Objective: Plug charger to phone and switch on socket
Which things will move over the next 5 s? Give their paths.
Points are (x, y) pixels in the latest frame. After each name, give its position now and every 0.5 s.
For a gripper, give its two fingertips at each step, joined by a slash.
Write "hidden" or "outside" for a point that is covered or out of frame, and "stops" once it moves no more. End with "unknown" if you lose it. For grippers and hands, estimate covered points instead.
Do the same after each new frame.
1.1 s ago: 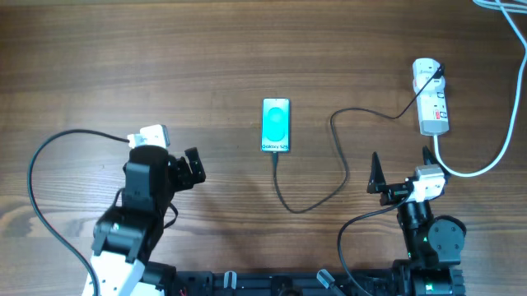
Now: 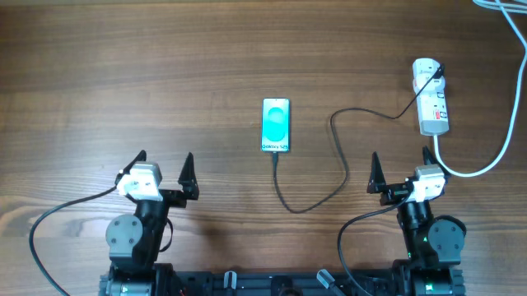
robot's left gripper: (145, 152)/(189, 154) (148, 154)/(191, 157) (138, 157)/(182, 157) (127, 159)/(173, 156) (121, 161)/(167, 155) (125, 160)/(171, 156) stops

